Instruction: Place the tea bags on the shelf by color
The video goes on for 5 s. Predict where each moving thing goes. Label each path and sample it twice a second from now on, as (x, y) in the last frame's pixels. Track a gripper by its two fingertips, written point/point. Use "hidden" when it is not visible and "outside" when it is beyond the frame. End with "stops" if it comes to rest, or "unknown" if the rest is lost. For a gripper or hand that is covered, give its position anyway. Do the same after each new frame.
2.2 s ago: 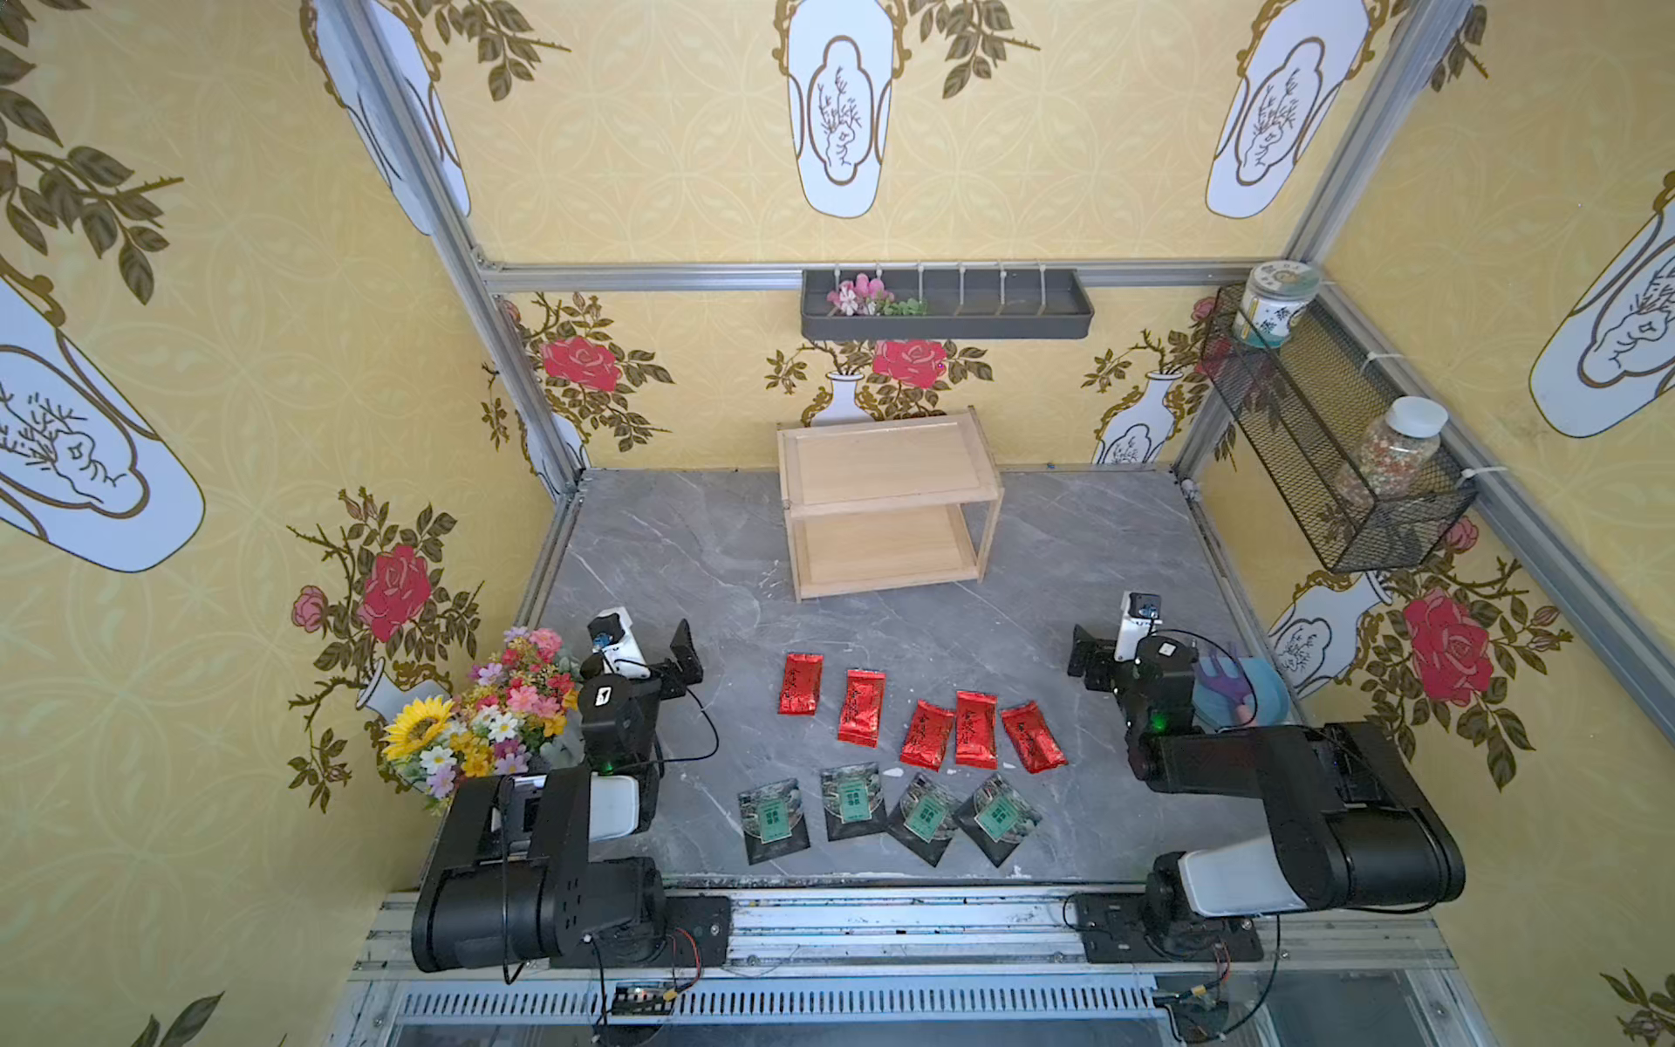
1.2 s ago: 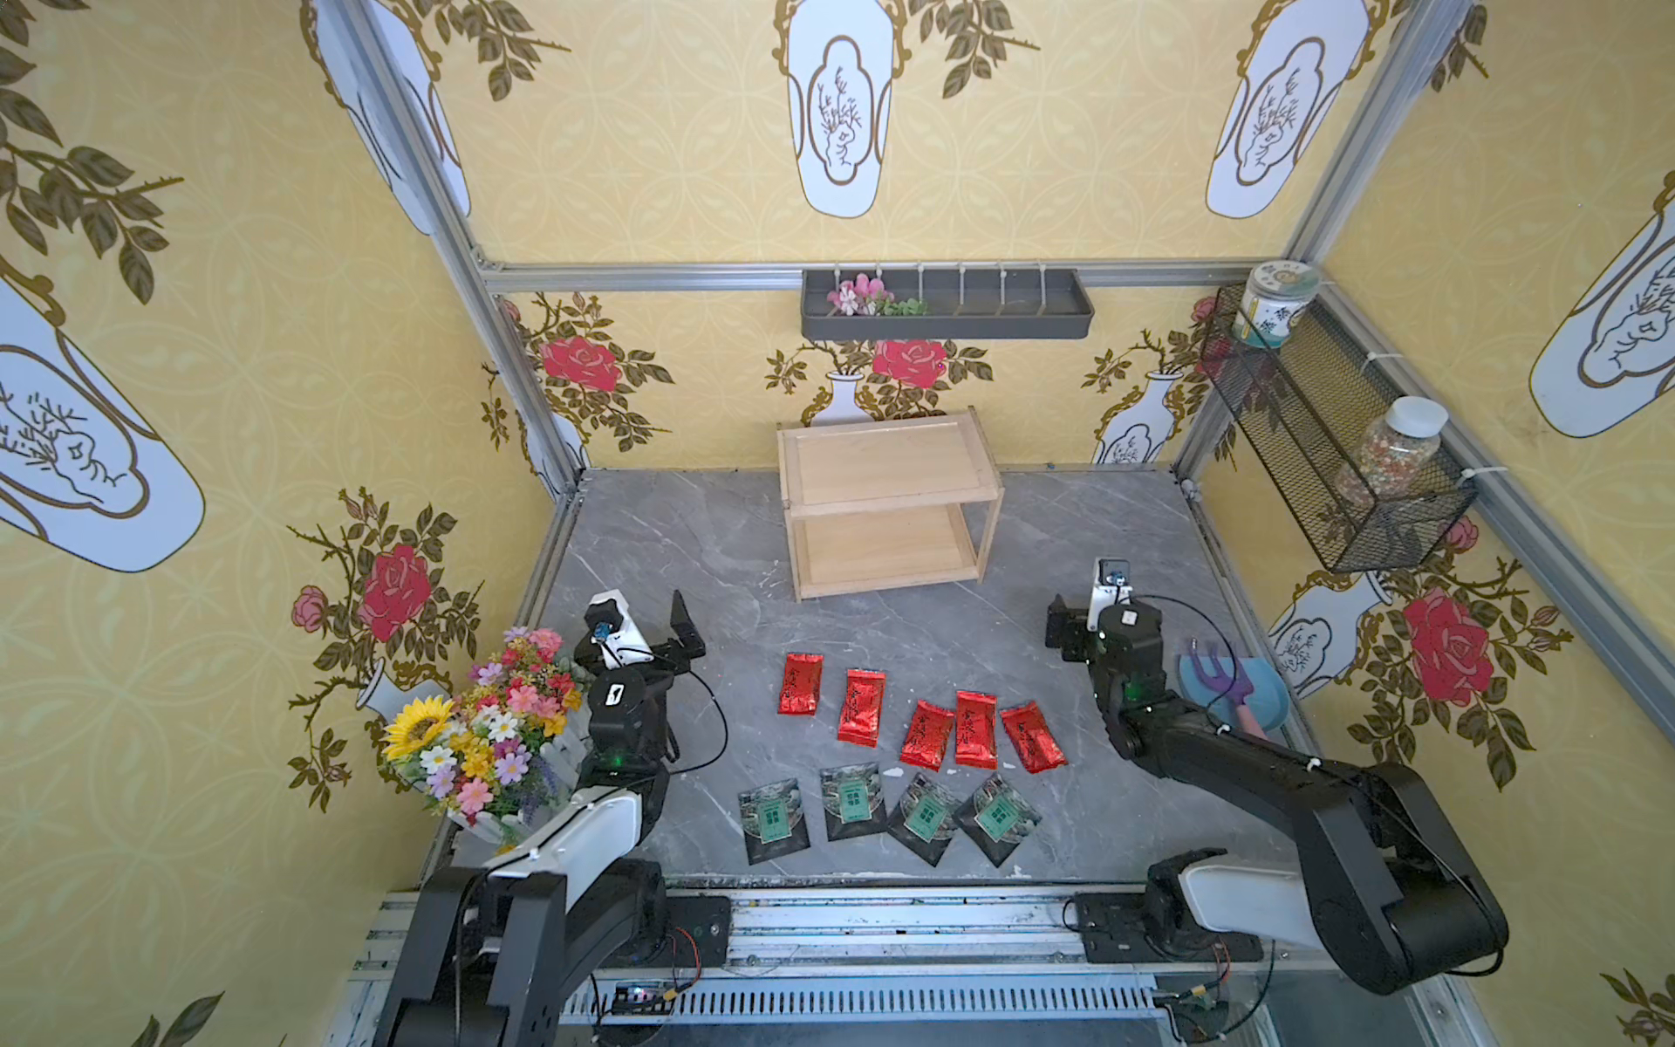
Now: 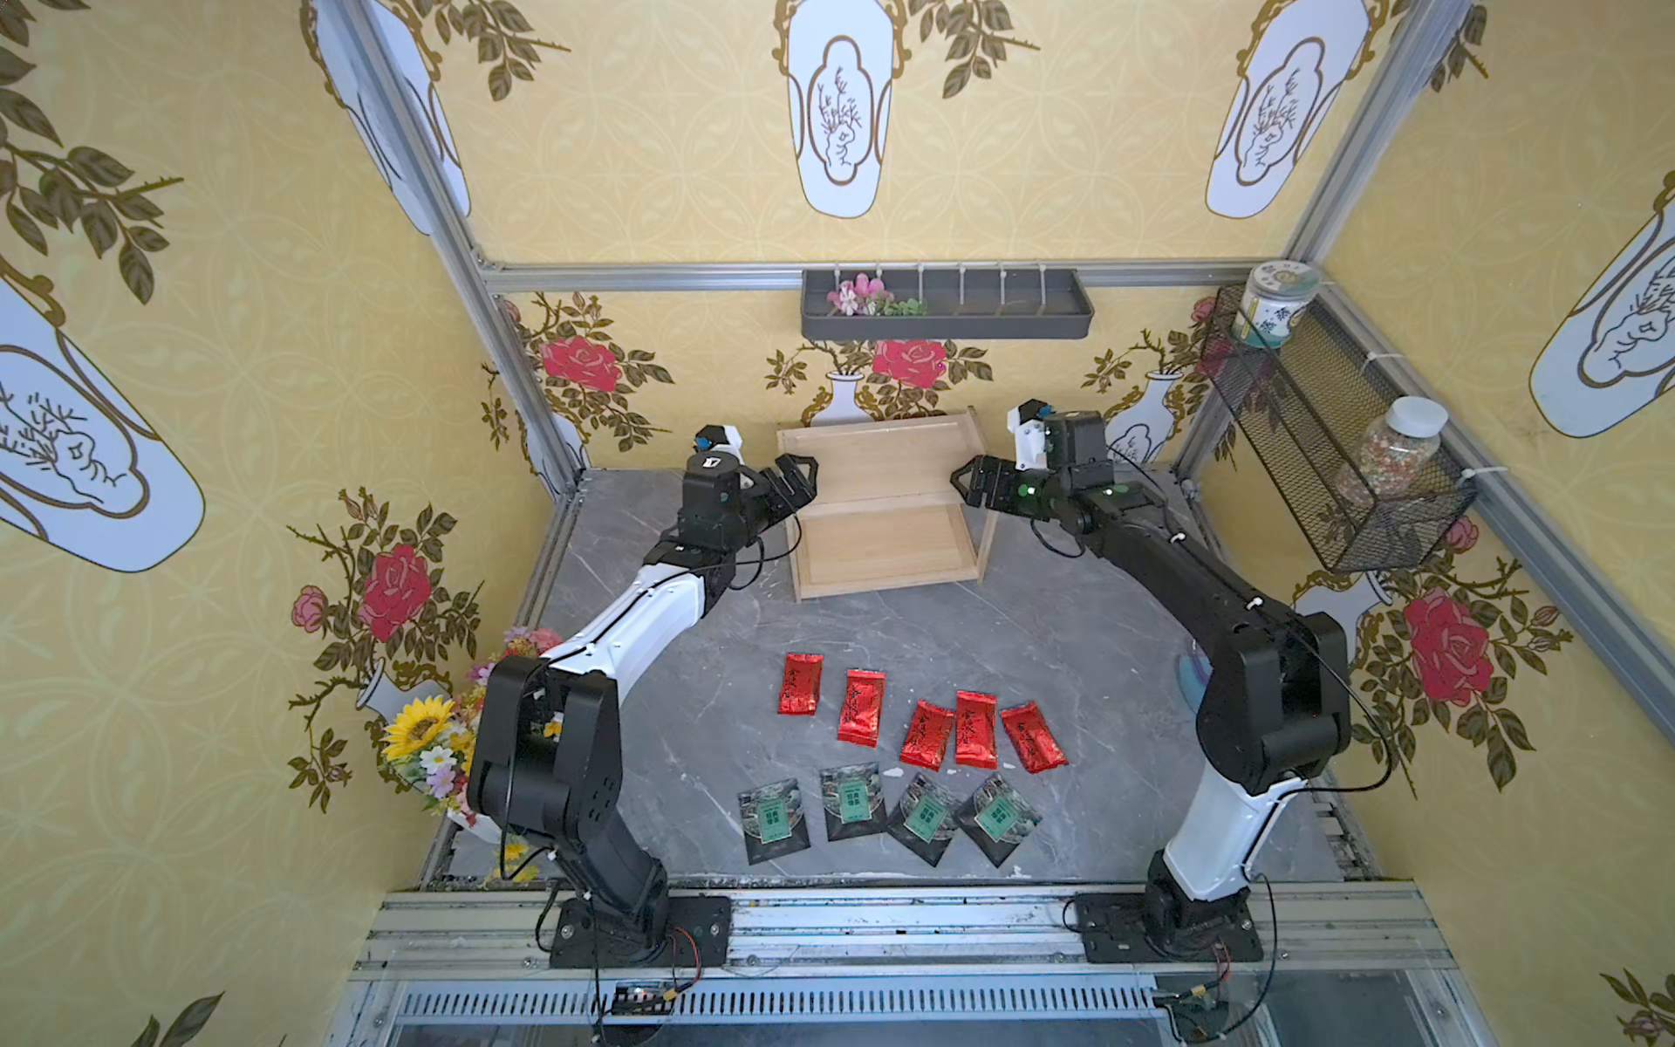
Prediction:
robot's left gripper: (766, 488)/(812, 465) (791, 489)/(826, 472) (808, 485)/(842, 468) (795, 477)/(833, 459) (761, 578)/(802, 559) (773, 665)/(801, 646) (769, 678)/(794, 659) (779, 688)/(798, 672) stops
robot's right gripper: (951, 478)/(994, 485) (951, 489)/(990, 494) (968, 484)/(1006, 491) (991, 475)/(1032, 486) (921, 562)/(963, 559) (806, 675)/(833, 668) (808, 678)/(827, 677) (807, 680)/(827, 680) (804, 680)/(821, 680) stops

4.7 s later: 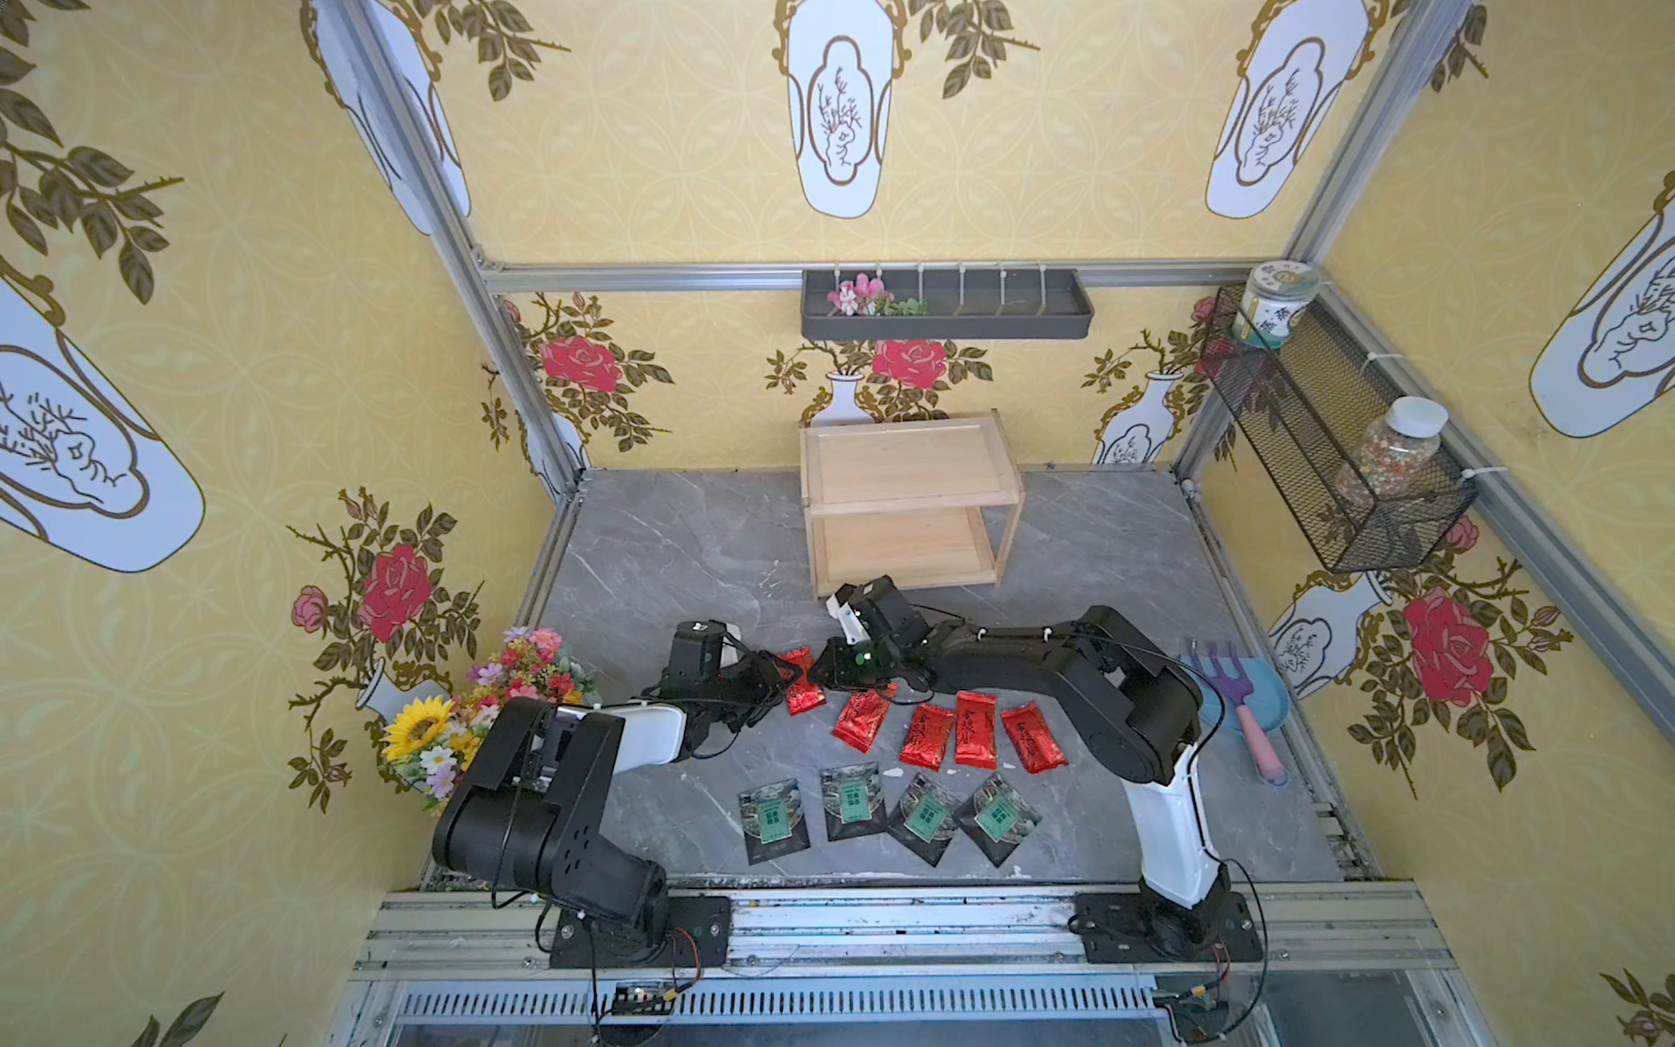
red tea bag: (798, 683) (801, 681) (814, 628) (826, 552) (834, 472) stops
robot's left gripper: (780, 688)/(799, 671) (776, 677)/(795, 661) (748, 626)/(769, 610) (753, 583)/(776, 568) (760, 578)/(784, 563) (763, 579)/(787, 565) (763, 579)/(788, 565) (765, 582)/(789, 568) (765, 585)/(790, 571) (785, 629)/(809, 615) (797, 670)/(821, 655)
robot's right gripper: (808, 677)/(814, 677) (811, 677)/(812, 677) (818, 648)/(819, 648) (851, 536)/(852, 537) (847, 469)/(848, 470) (838, 470)/(848, 474) (833, 470)/(848, 475) (829, 473)/(844, 478) (831, 464)/(851, 471) (859, 520)/(892, 517) (856, 718)/(892, 689)

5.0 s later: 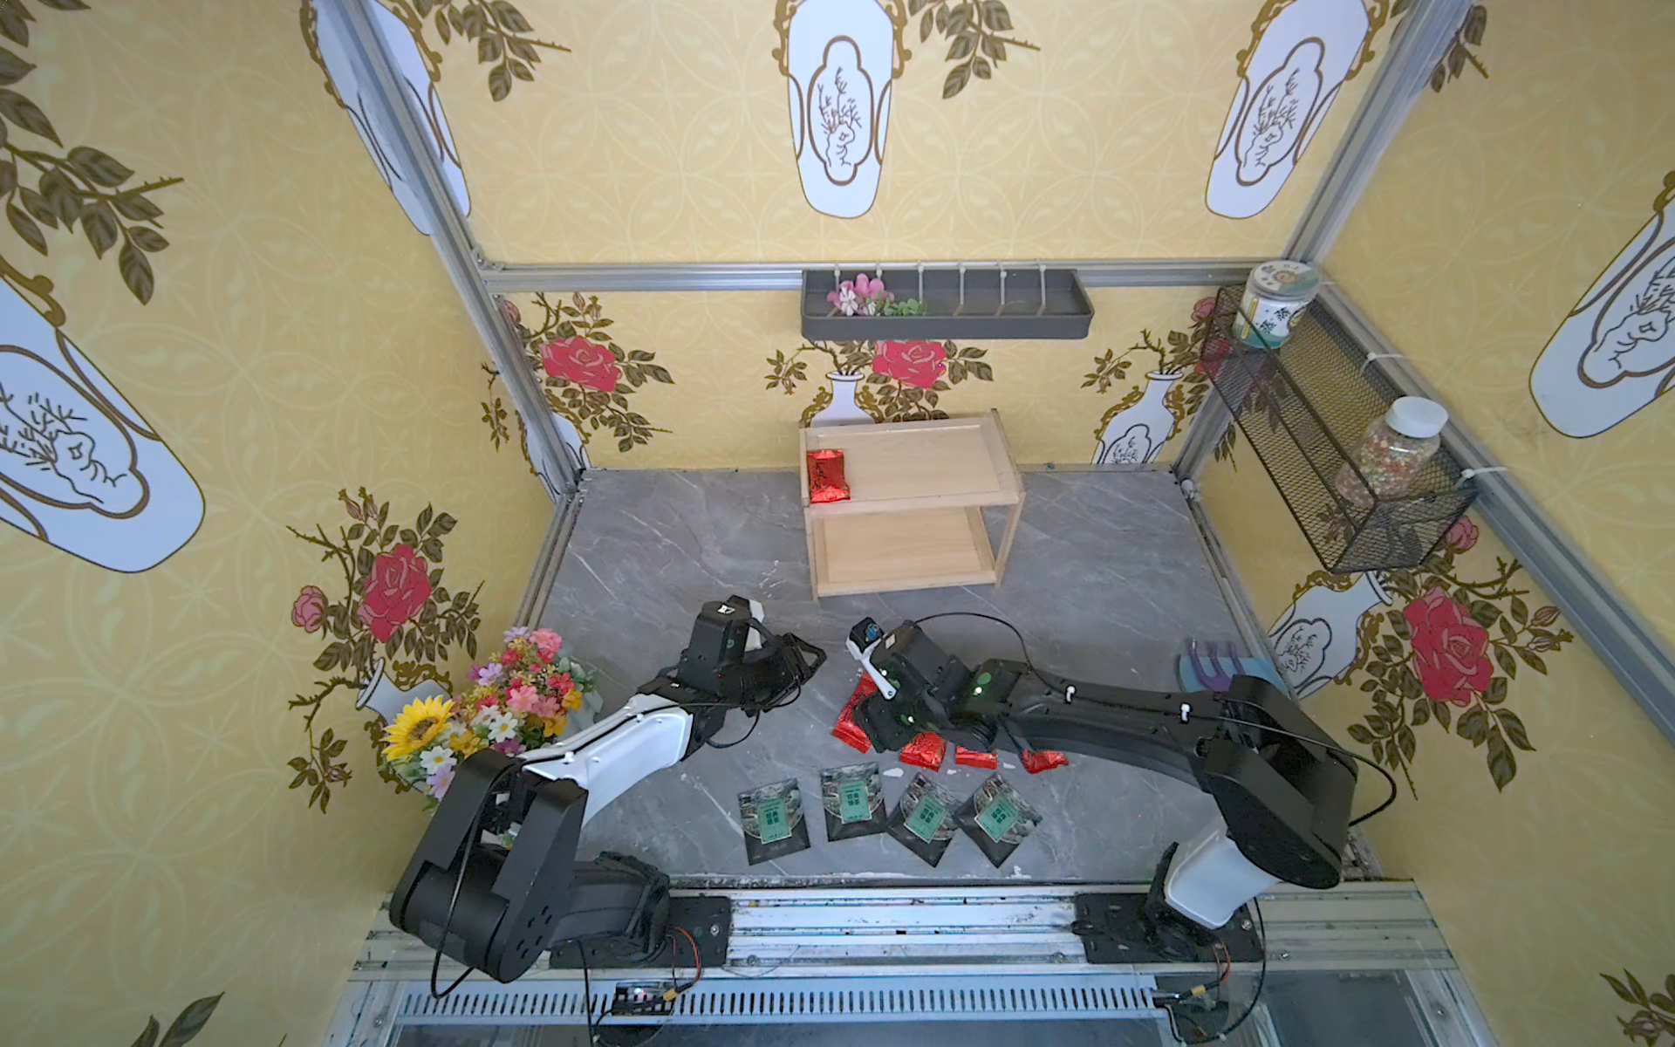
robot's right gripper: (856, 718)/(892, 689) (850, 755)/(892, 716) (847, 744)/(888, 707) (857, 731)/(897, 695) (851, 699)/(886, 673) (834, 678)/(872, 657) (828, 696)/(873, 671) (840, 693)/(883, 666) (837, 695)/(872, 671) (842, 698)/(878, 675) (870, 692)/(908, 673)

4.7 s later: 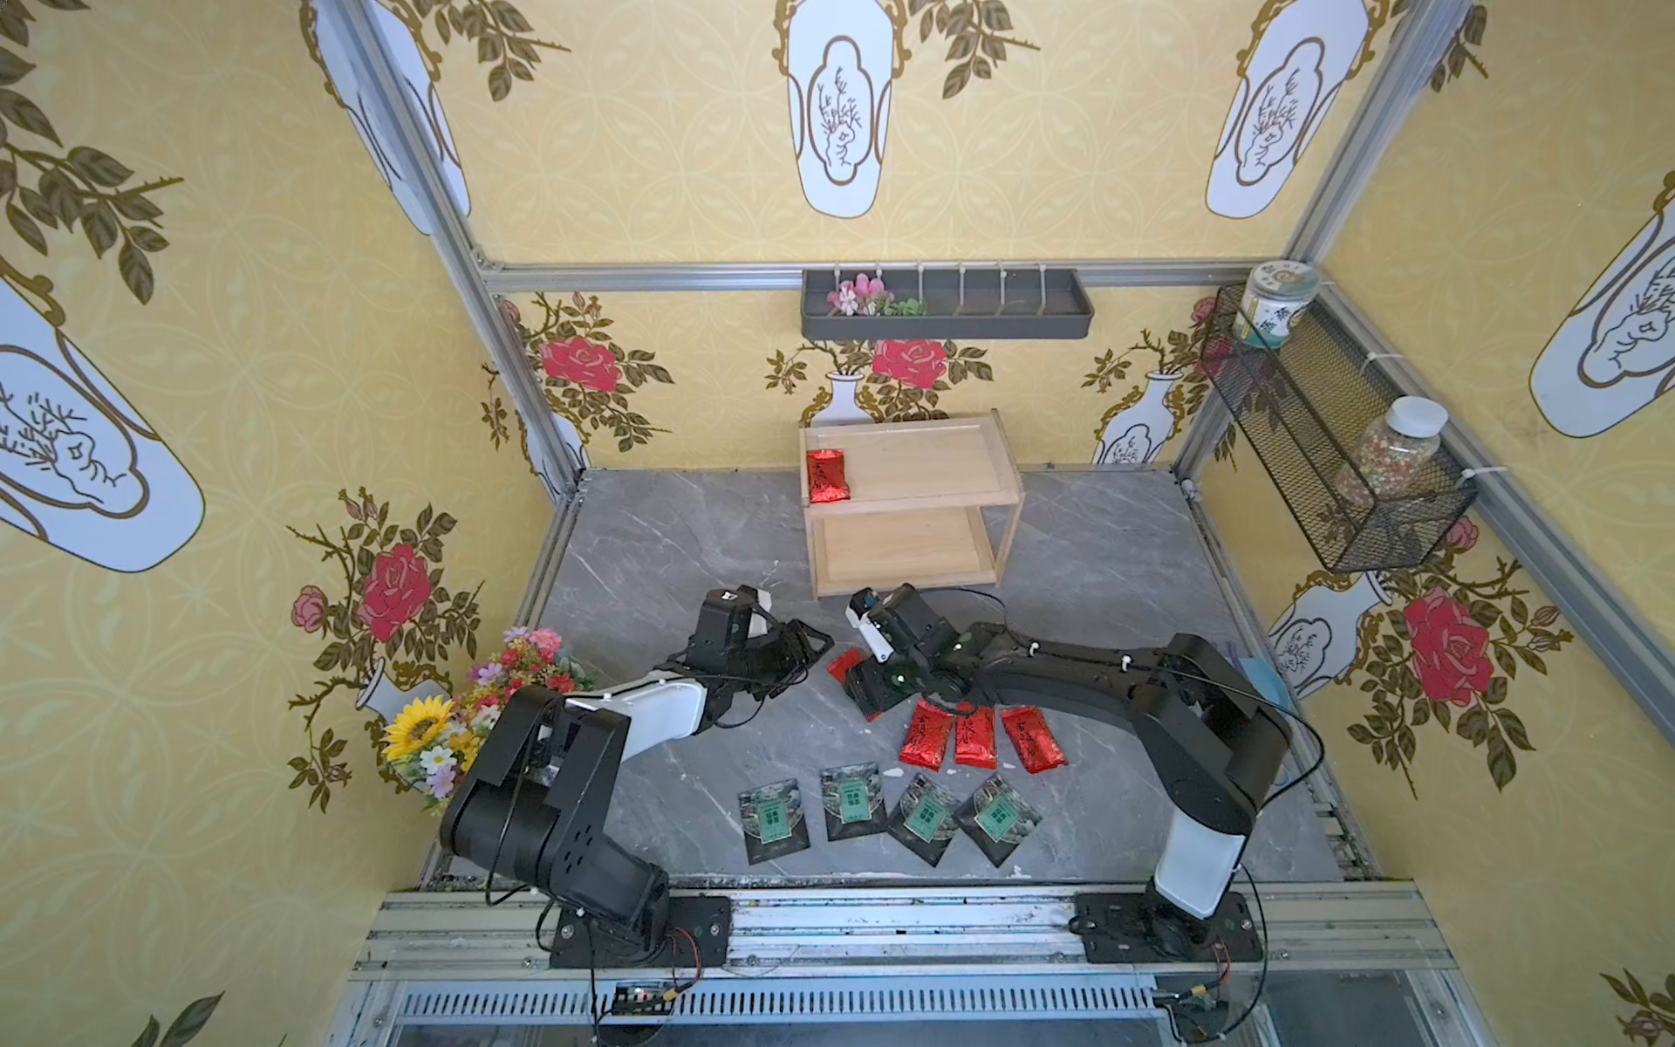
red tea bag: (861, 681) (861, 683) (861, 685) (861, 684) (861, 681) (854, 660) (847, 640) stops
robot's right gripper: (847, 690)/(885, 667) (874, 690)/(911, 673) (877, 685)/(914, 670) (877, 682)/(914, 667) (877, 669)/(914, 661) (866, 661)/(892, 680) stops

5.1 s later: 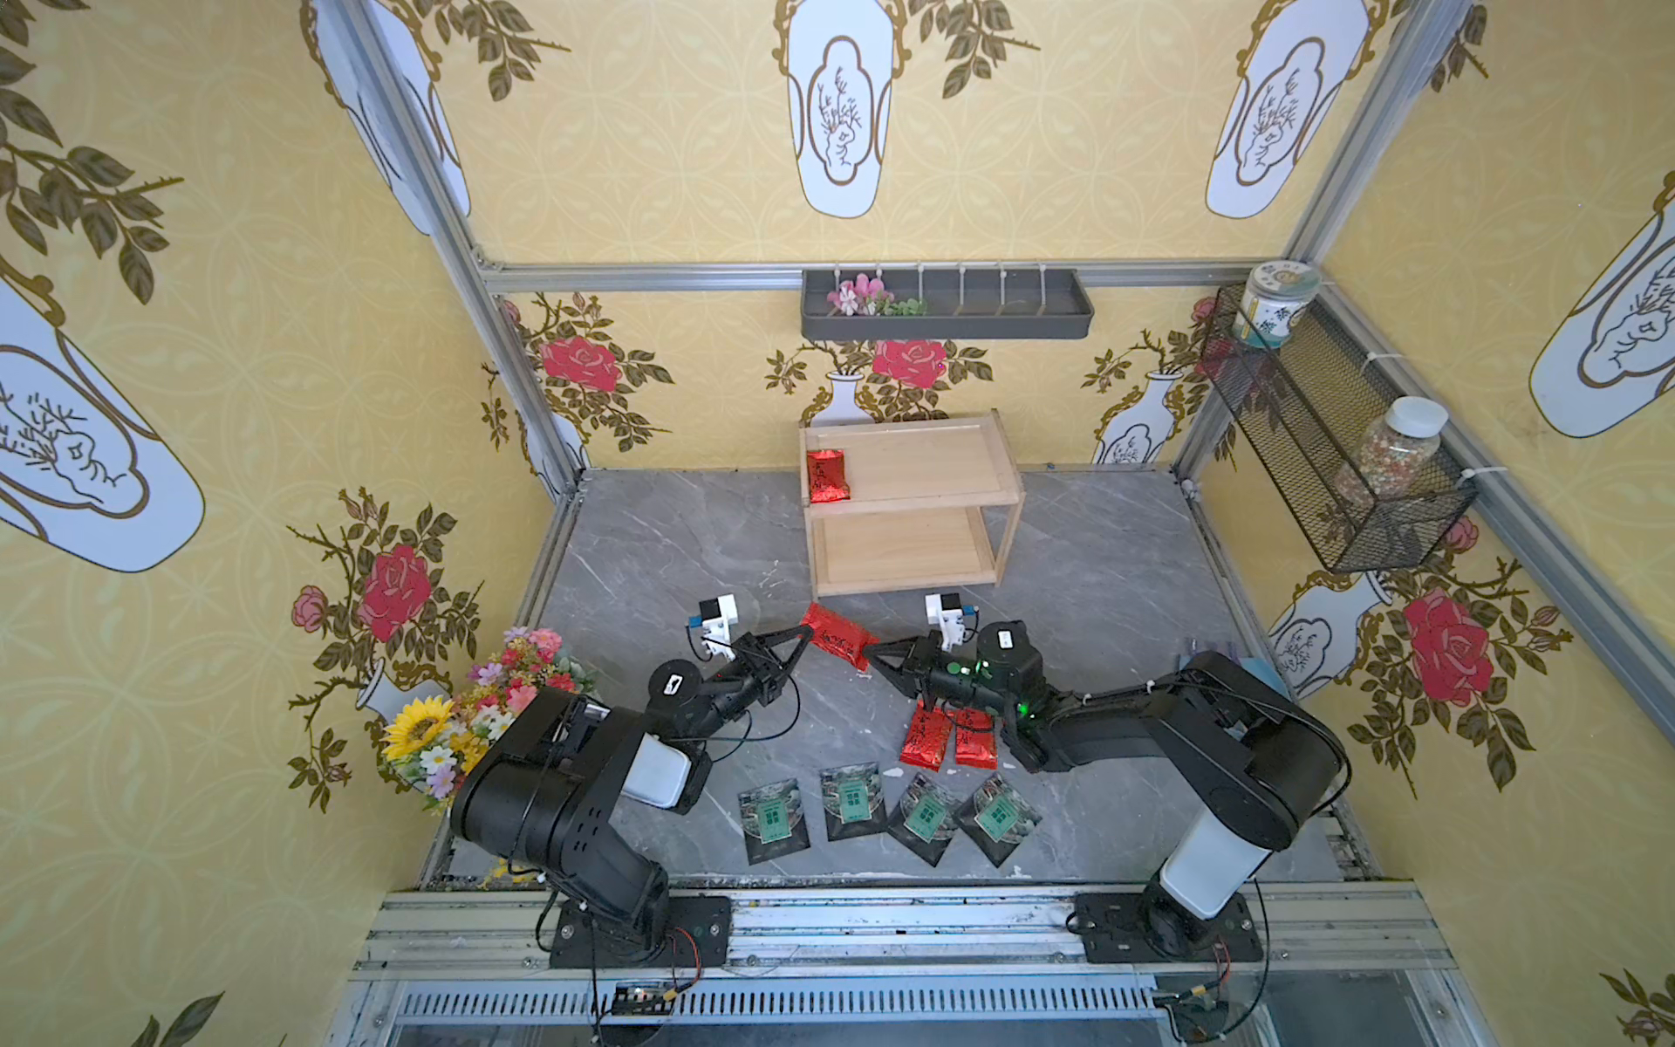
red tea bag: (837, 636) (832, 597) (826, 558) (841, 526) (862, 497) (879, 473) stops
robot's left gripper: (808, 630)/(809, 629) (801, 622)/(806, 615) (769, 571)/(785, 561) (759, 571)/(779, 559) (755, 572)/(775, 560) (754, 574)/(775, 563) (755, 574)/(776, 563) (773, 573)/(792, 562) stops
robot's right gripper: (864, 652)/(864, 653) (868, 646)/(868, 647) (860, 577)/(861, 578) (871, 504)/(871, 504) (891, 487)/(891, 488) (878, 481)/(885, 495) (868, 478)/(883, 494) (884, 438)/(906, 449) (871, 459)/(892, 469) stops

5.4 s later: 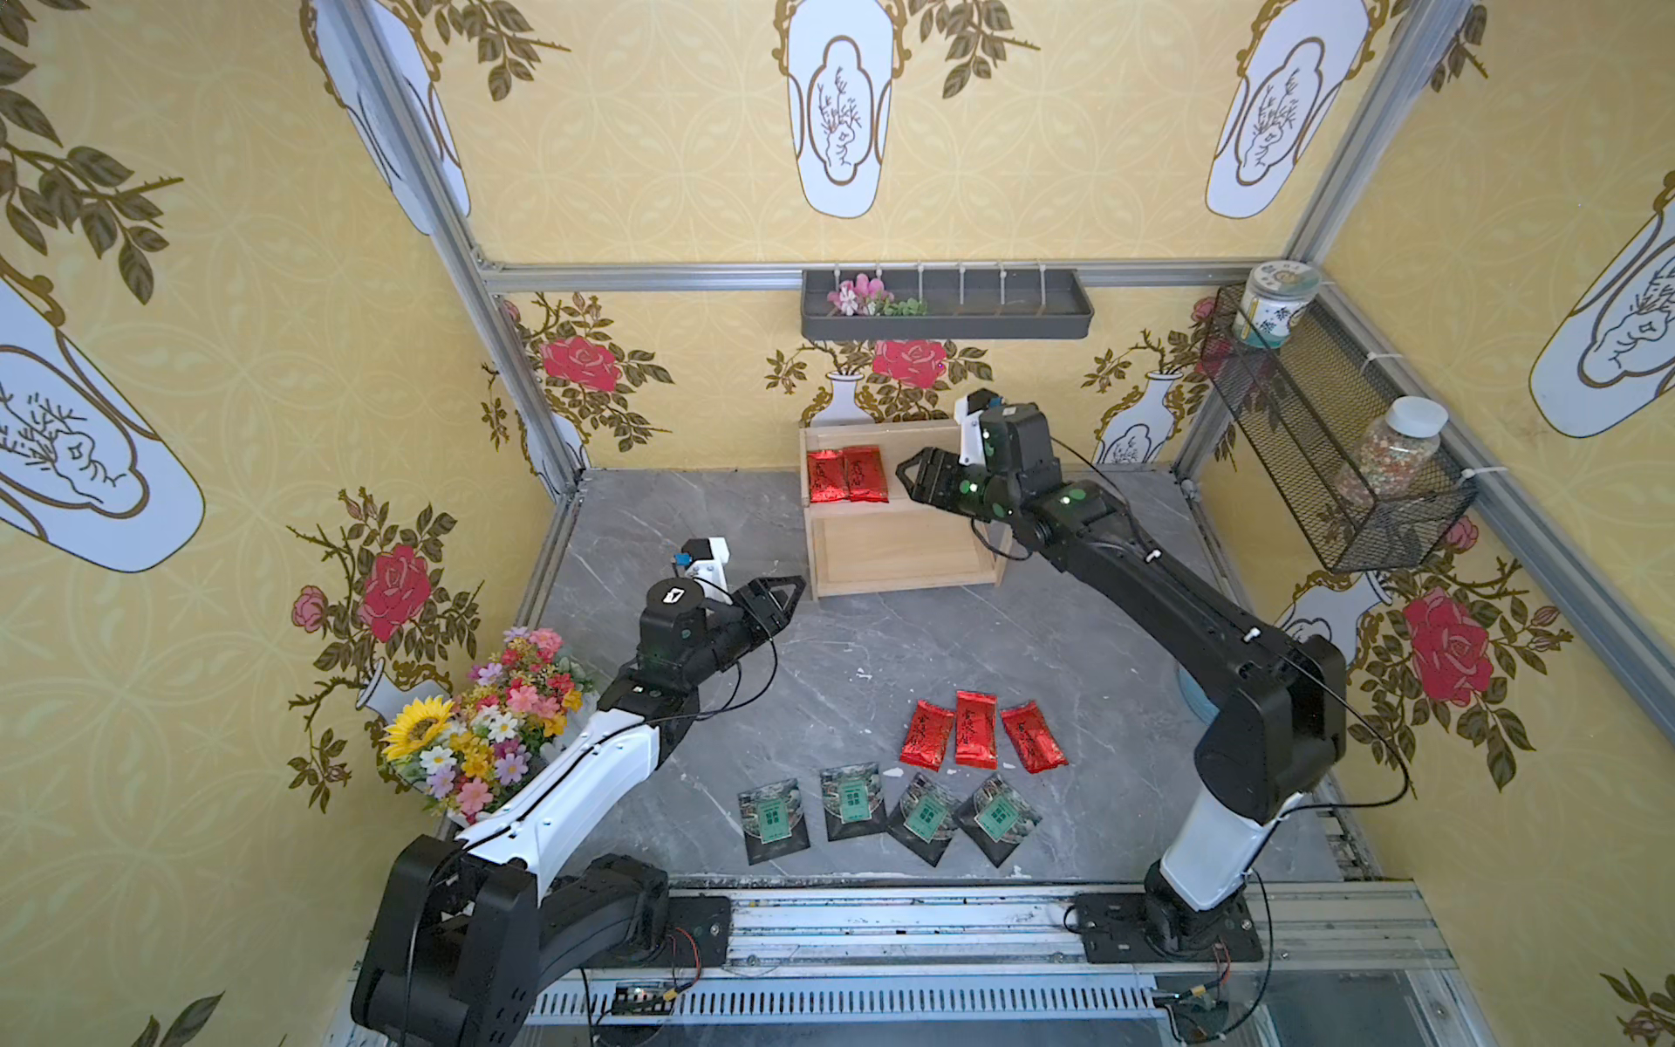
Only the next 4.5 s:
red tea bag: (974, 730) (974, 730) (974, 730) (974, 730) (974, 730) (976, 723) (967, 677) (932, 541) (914, 477) (909, 471)
robot's left gripper: (782, 592)/(801, 582) (799, 631)/(819, 621) (799, 633)/(820, 622) (799, 634)/(820, 623) (799, 637)/(820, 626) (799, 635)/(821, 624) (802, 623)/(824, 612) (805, 604)/(827, 593) stops
robot's right gripper: (896, 471)/(928, 480) (934, 662)/(976, 661) (953, 715)/(999, 715) (954, 728)/(999, 729) (951, 725)/(993, 727) (953, 717)/(989, 718) (946, 675)/(981, 675) (912, 517)/(946, 517) (891, 456)/(922, 456) (887, 458)/(923, 459)

